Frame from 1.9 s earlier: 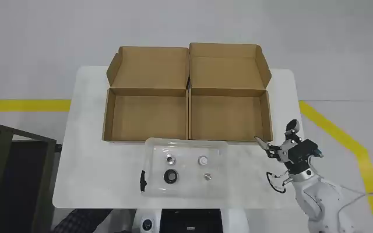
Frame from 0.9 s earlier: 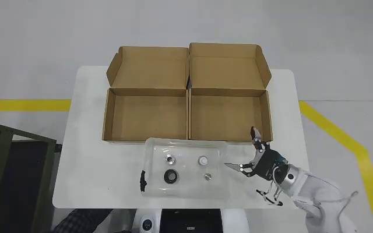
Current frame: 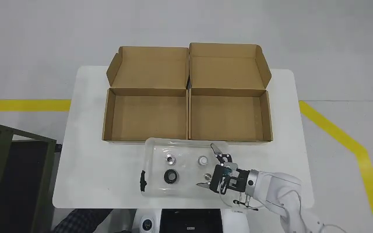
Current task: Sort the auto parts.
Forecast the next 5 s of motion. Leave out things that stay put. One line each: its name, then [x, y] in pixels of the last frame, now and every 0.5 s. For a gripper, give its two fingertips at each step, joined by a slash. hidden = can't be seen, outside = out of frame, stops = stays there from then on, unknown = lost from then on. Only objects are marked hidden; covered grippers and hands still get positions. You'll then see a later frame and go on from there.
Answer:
white plastic bottle: [203, 161] [203, 161] [203, 161] [202, 163] [198, 160] [204, 146] [213, 131] [220, 121] [221, 112] [214, 106] [206, 101]
robot's right gripper: [197, 186]/[209, 146] [196, 185]/[207, 146] [195, 173]/[202, 152] [196, 167]/[199, 155] [190, 170]/[193, 158] [199, 150]/[201, 139] [219, 127]/[220, 118] [225, 121]/[228, 112] [216, 110]/[224, 102] [207, 105]/[215, 97] [199, 102]/[206, 95]

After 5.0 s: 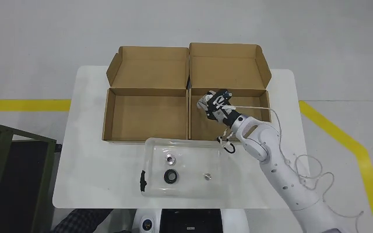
small yellowish part with silver top: [207, 176] [207, 176] [207, 176] [207, 176] [207, 176] hidden hidden hidden [207, 177] [202, 174] [196, 164]
robot's right gripper: [199, 102]/[206, 95] [197, 102]/[205, 95] [193, 112]/[218, 87] [199, 147]/[220, 111] [201, 177]/[214, 137] [202, 186]/[209, 147] [203, 190]/[208, 151] [204, 186]/[207, 156] [204, 179]/[204, 169] [198, 174]/[198, 169] [189, 168]/[191, 162]

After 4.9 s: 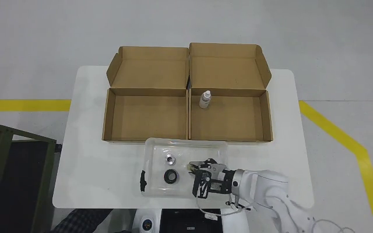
small yellowish part with silver top: [194, 168] [202, 151] [212, 139] [220, 129] [219, 124] [217, 119] hidden hidden hidden hidden [210, 115]
robot's right gripper: [190, 170]/[191, 165] [198, 153]/[200, 148] [214, 136]/[216, 131] [217, 129]/[219, 124] [211, 123]/[214, 118] [212, 116]/[214, 112] [209, 116]/[212, 113] [203, 121]/[213, 106] [202, 130]/[217, 103] [187, 162]/[198, 127] [176, 172]/[179, 150]

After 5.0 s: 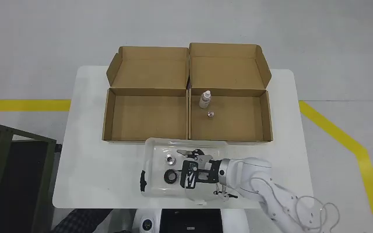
silver metal cylinder: [170, 160] [170, 160] [170, 160] hidden hidden [169, 154] [187, 141] [204, 130] [205, 130] [205, 130] [190, 122]
robot's right gripper: [176, 172]/[179, 150] [173, 165]/[176, 146] [171, 166]/[173, 148] [168, 168]/[170, 150] [166, 165]/[167, 155] [166, 159]/[168, 148] [185, 144]/[188, 133] [198, 136]/[202, 125] [198, 135]/[202, 125] [198, 135]/[202, 125] [178, 130]/[182, 120]

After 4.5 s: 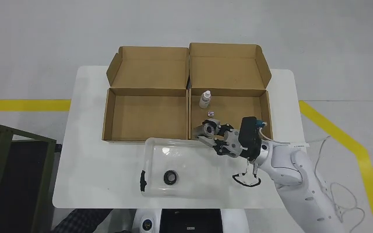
silver metal cylinder: [205, 130] [190, 122] [175, 113] [169, 107] [170, 102] hidden hidden hidden [173, 107] stops
robot's right gripper: [198, 135]/[202, 125] [178, 130]/[182, 120] [166, 119]/[171, 110] [162, 112]/[166, 104] [163, 106]/[168, 99] [165, 107]/[170, 99] [163, 112]/[172, 98] [152, 117]/[162, 96] [156, 151]/[165, 115] [172, 177]/[177, 138] [174, 190]/[175, 152]

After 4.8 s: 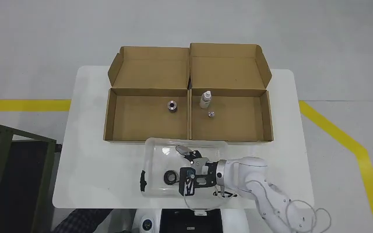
black cylindrical bushing: [171, 177] [170, 175] [168, 174] [167, 172] [164, 171] [169, 157] [176, 138] [182, 122] [178, 118] [174, 116] [171, 116]
robot's right gripper: [175, 185]/[177, 147] [174, 188]/[175, 152] [170, 185]/[170, 156] [165, 181]/[164, 164] [161, 181]/[161, 161] [164, 168]/[167, 147] [170, 147]/[175, 127] [175, 131]/[181, 113] [173, 123]/[181, 106] [164, 124]/[171, 107] [163, 123]/[170, 108]

